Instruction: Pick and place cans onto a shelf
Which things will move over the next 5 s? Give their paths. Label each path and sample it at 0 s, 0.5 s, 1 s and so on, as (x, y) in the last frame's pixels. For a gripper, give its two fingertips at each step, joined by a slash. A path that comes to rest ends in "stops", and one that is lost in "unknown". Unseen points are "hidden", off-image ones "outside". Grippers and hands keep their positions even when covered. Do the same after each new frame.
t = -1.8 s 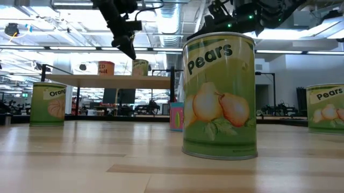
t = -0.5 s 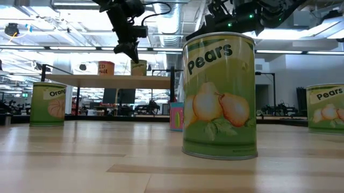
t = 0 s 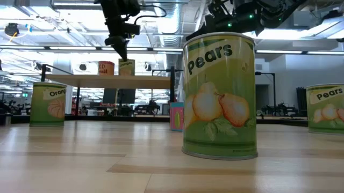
short pink and blue can: (182, 117) (182, 117) (182, 117) (182, 117) (182, 117) (182, 117) (182, 117) (182, 117) (182, 117) (181, 116) (170, 94)
robot's left gripper: (126, 60)/(126, 60) (126, 54)/(126, 54) (122, 55)/(122, 55) (121, 55)/(121, 55) (122, 55)/(122, 55) (138, 29)/(138, 29) (142, 15)/(142, 15) (131, 23)/(131, 23) (129, 22)/(129, 22) (130, 26)/(130, 26) (130, 36)/(130, 36)
robot's right gripper: (186, 38)/(186, 38) (186, 38)/(186, 38) (186, 38)/(186, 38) (186, 38)/(186, 38) (186, 38)/(186, 38) (197, 39)/(198, 39) (201, 48)/(201, 48) (196, 43)/(196, 43) (185, 82)/(183, 83) (183, 111)/(181, 109) (168, 78)/(167, 78)

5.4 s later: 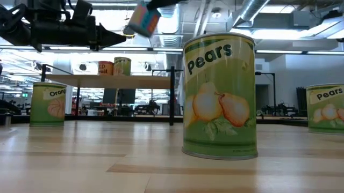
short pink and blue can: (144, 20) (148, 54) (148, 68) (144, 69) stops
robot's left gripper: (126, 39)/(126, 39) (121, 47)/(121, 47) (121, 47)/(121, 47) (121, 46)/(121, 46) (126, 45)/(126, 45) (149, 54)/(149, 54) (145, 51)/(144, 52) (146, 57)/(145, 58) (146, 59)/(145, 59) (145, 58)/(144, 58) (143, 60)/(141, 61)
robot's right gripper: (148, 8)/(147, 9) (151, 46)/(151, 46) (148, 62)/(148, 62) (144, 53)/(144, 52) (161, 43)/(161, 43) (184, 37)/(184, 37) (186, 31)/(186, 31) stops

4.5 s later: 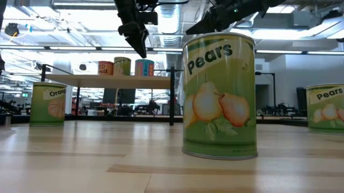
robot's left gripper: (145, 58)/(144, 58) (143, 60)/(141, 61) (143, 60)/(143, 60) (142, 62)/(142, 62) (139, 63)/(139, 63) (142, 62)/(142, 62) (140, 63)/(140, 63) (140, 63)/(140, 63) (152, 32)/(152, 32) (147, 27)/(147, 26) (161, 29)/(161, 29)
robot's right gripper: (186, 32)/(186, 32) (186, 32)/(186, 32) (186, 32)/(186, 32) (186, 32)/(186, 32) (186, 32)/(186, 32) (186, 31)/(186, 31) (186, 31)/(186, 31) (186, 31)/(186, 31) (185, 36)/(185, 36) (192, 32)/(192, 32) (202, 34)/(202, 34)

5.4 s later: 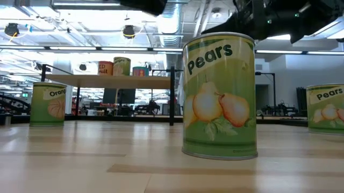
green pears can: (219, 96) (219, 96) (226, 96) (173, 66) (167, 61) (161, 57) (159, 60) (159, 66) stops
robot's left gripper: (163, 12)/(150, 8) (203, 41)/(186, 43) (202, 57)/(197, 58) (160, 29)/(160, 29) outside (152, 39)/(152, 39) (159, 52)/(159, 52) (157, 54)/(157, 54) (158, 54)/(157, 54) (160, 53)/(159, 54) (162, 31)/(162, 31)
robot's right gripper: (202, 34)/(202, 34) (201, 33)/(201, 33) (202, 33)/(202, 33) (203, 31)/(203, 31) (203, 31)/(203, 31) (204, 30)/(204, 30) (205, 31)/(205, 31) (205, 32)/(205, 32) (205, 32)/(205, 32) (205, 32)/(205, 32) (209, 35)/(209, 35)

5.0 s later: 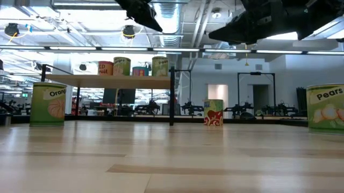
green pears can: (329, 109) (329, 109) (329, 109) (329, 109) (317, 108) (247, 70) (185, 55) (162, 58) (162, 62) stops
robot's left gripper: (162, 31)/(162, 31) (155, 23)/(155, 23) (137, 16)/(137, 16) (137, 17)/(137, 17) (132, 20)/(132, 20) (114, 29)/(114, 29) (114, 32)/(114, 32) stops
robot's right gripper: (209, 35)/(209, 35) (223, 46)/(222, 47) (274, 71)/(274, 73) (321, 89)/(324, 88) (317, 91)/(317, 91) (243, 45)/(243, 45) (171, 22)/(171, 22) (163, 50)/(163, 50) (162, 45)/(162, 45) (163, 47)/(163, 47) (163, 35)/(164, 35)

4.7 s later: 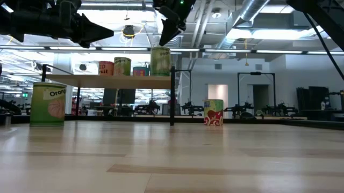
robot's right gripper: (161, 45)/(162, 46) (162, 30)/(162, 30) (159, 59)/(159, 59) (158, 62)/(158, 62) (161, 52)/(161, 52) (190, 45)/(190, 45) (291, 59)/(291, 60) outside outside outside outside

